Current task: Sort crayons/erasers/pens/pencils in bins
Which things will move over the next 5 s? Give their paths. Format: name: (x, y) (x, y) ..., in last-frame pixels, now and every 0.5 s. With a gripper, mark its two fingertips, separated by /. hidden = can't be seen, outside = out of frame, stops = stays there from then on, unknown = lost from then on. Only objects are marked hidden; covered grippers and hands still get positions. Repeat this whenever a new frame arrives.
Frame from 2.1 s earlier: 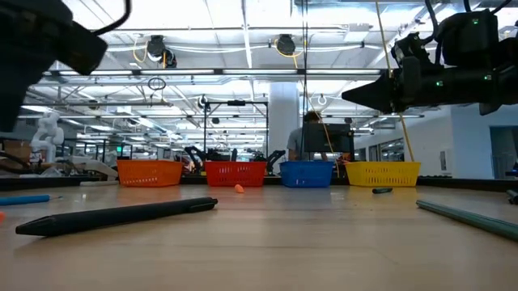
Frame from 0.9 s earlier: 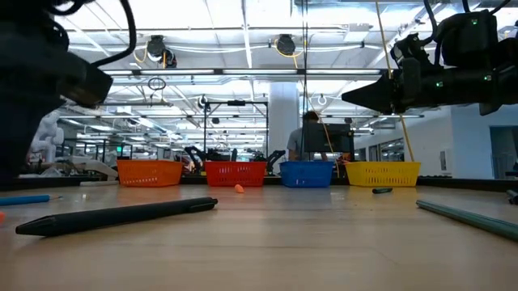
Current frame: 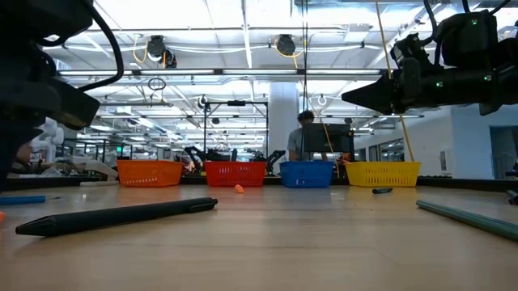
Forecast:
blue pencil: (21, 200) (34, 193) (50, 209) (50, 209) (50, 208) (49, 208) (45, 206) (42, 205) (40, 206) (36, 207) (35, 206)
robot's left gripper: outside (22, 183)/(22, 183) (47, 175)/(48, 174) outside outside outside outside (30, 178)/(21, 178) (23, 197)/(11, 199) (13, 190)/outside outside

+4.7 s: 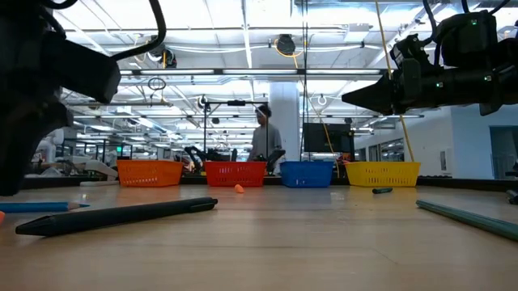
blue pencil: (34, 207) (36, 206) (34, 203) (36, 202) (38, 201) (38, 200) (40, 200) stops
robot's left gripper: (8, 192)/outside outside outside (19, 167)/(18, 167) (22, 189)/(13, 190) (11, 204)/(6, 205) (15, 195)/(14, 195) (35, 183)/(34, 183) (77, 182)/(75, 179) (75, 200)/(73, 200) (77, 209)/(74, 209)

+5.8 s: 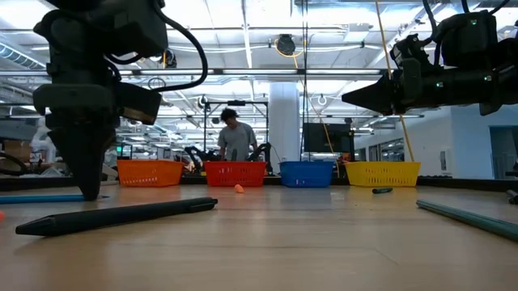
blue pencil: (47, 199) (59, 198) (71, 197) (81, 196) (81, 196) (81, 196) (83, 196) (93, 196) (104, 195) (126, 189) (144, 185)
robot's left gripper: (92, 196)/(92, 196) (100, 194)/(100, 194) (132, 188)/(132, 187) (224, 156)/(225, 156) (82, 152)/(82, 152) outside (13, 193)/(10, 192) (3, 207)/(2, 207) (34, 205)/(33, 205) (65, 204)/(64, 204) (75, 201)/(74, 202)
robot's right gripper: (343, 97)/(343, 97) (343, 97)/(343, 97) (343, 97)/(343, 97) (343, 98)/(343, 98) (343, 100)/(343, 100) (343, 98)/(343, 98) (343, 98)/(343, 98) (341, 96)/(341, 96) (309, 95)/(309, 95) (275, 121)/(275, 123) (241, 141)/(243, 147)

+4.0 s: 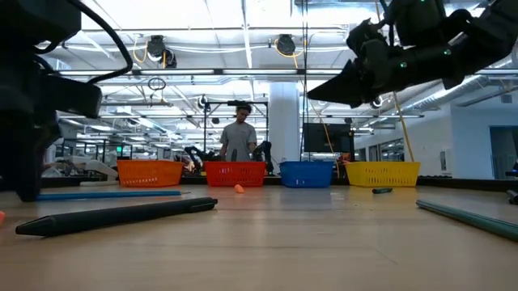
blue pencil: (104, 195) (126, 189) (144, 185) (148, 185) (159, 184) (170, 184) (175, 186) (176, 181) (230, 144) (330, 128) (376, 137)
robot's left gripper: (34, 205)/(33, 205) (65, 204)/(64, 204) (75, 201)/(74, 202) (80, 200)/(79, 200) (92, 197)/(91, 198) (106, 196)/(105, 196) (107, 198)/(107, 199) (97, 170)/(90, 170) (124, 103)/(119, 96) (116, 119)/(114, 117) (116, 115)/(115, 113)
robot's right gripper: (309, 95)/(309, 95) (275, 121)/(275, 123) (241, 141)/(243, 147) (214, 160)/(214, 156) (219, 174)/(218, 167) (217, 190)/(217, 186) (217, 189)/(217, 187) (217, 188)/(217, 187) (255, 142)/(254, 141) (348, 104)/(349, 104) (388, 135)/(389, 134)

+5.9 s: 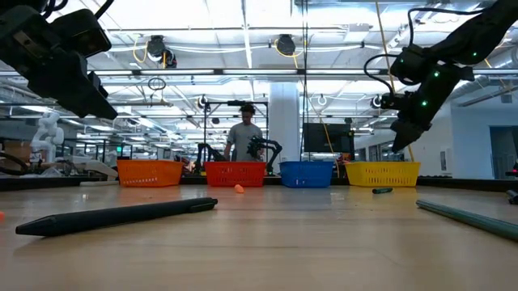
black pen: (514, 200) (514, 200) (514, 200) (514, 200) (514, 200) (514, 200) (506, 199) (477, 186) (385, 123) (298, 61) (282, 51)
robot's left gripper: (115, 115)/(113, 113) (115, 115)/(113, 113) (122, 148)/(121, 147) (141, 158)/(141, 157) (144, 156)/(144, 155) (146, 154)/(146, 154) (149, 152)/(149, 151) (152, 147)/(152, 146) (186, 97)/(185, 95) (217, 48)/(213, 29) (261, 38)/(261, 19)
robot's right gripper: (394, 147)/(395, 146) (391, 142)/(392, 141) (362, 114)/(362, 114) (363, 105)/(363, 105) (448, 135)/(444, 135) outside/(510, 180) outside/(514, 199) (500, 196)/(495, 196) (366, 118)/(365, 121) (287, 43)/(286, 46) (280, 40)/(279, 43)

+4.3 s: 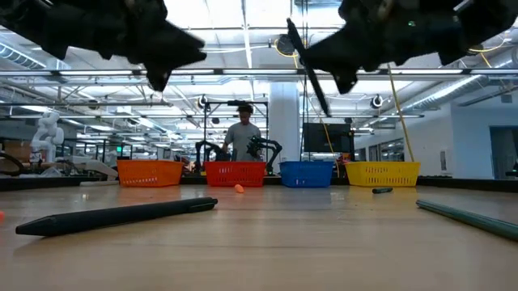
black pen: (308, 67) (282, 52) (283, 49) (286, 44) (272, 42) (209, 61) (159, 118) hidden hidden hidden hidden
robot's left gripper: (205, 57)/(202, 47) (244, 36)/(242, 15) (275, 30)/(277, 10) (291, 8)/outside outside (218, 45)/(219, 44) (172, 117)/(173, 117) (171, 145)/(173, 145) (174, 155)/(178, 156) (173, 149)/(179, 150) (193, 108)/(194, 108)
robot's right gripper: (303, 56)/(302, 59) (279, 41)/(279, 44) (281, 38)/(280, 41) (282, 31)/(281, 34) (285, 30)/(280, 39) (286, 49)/(279, 62) (282, 62)/(282, 62) (282, 62)/(282, 62) (282, 62)/(282, 62) (282, 63)/(282, 63) (282, 68)/(282, 68)

